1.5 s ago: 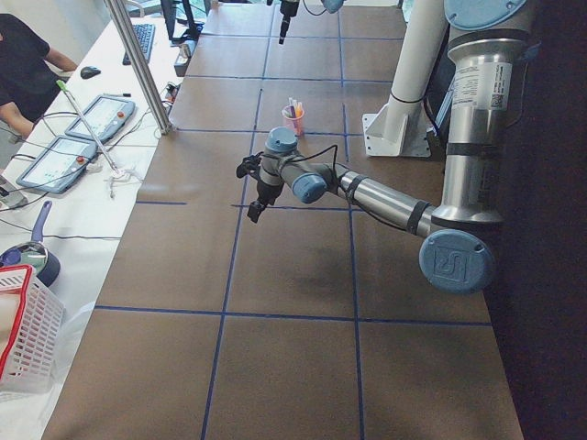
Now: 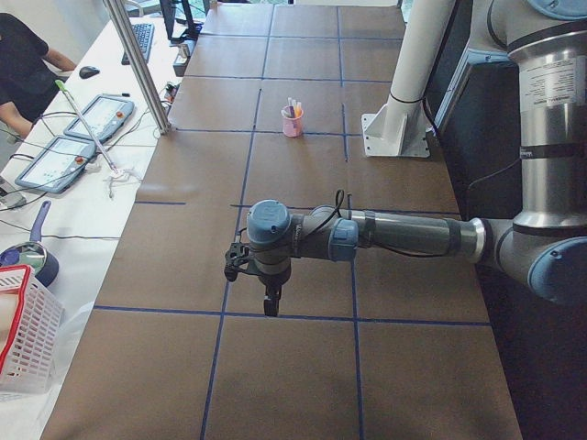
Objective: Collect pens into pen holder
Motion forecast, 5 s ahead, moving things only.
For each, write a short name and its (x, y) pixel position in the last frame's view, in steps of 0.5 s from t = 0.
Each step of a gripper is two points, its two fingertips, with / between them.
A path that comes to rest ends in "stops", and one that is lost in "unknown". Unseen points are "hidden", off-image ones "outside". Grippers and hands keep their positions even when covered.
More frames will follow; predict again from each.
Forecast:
robot's left gripper: (275, 310)/(281, 279) (292, 299)/(298, 268) (264, 292)/(270, 261) (258, 296)/(264, 265) (270, 306)/(275, 274) (272, 307)/(278, 275) (276, 310)/(281, 278) (277, 308)/(283, 276) (279, 310)/(284, 278) stops
robot's right gripper: (293, 3)/outside (297, 4)/outside (306, 2)/outside stops

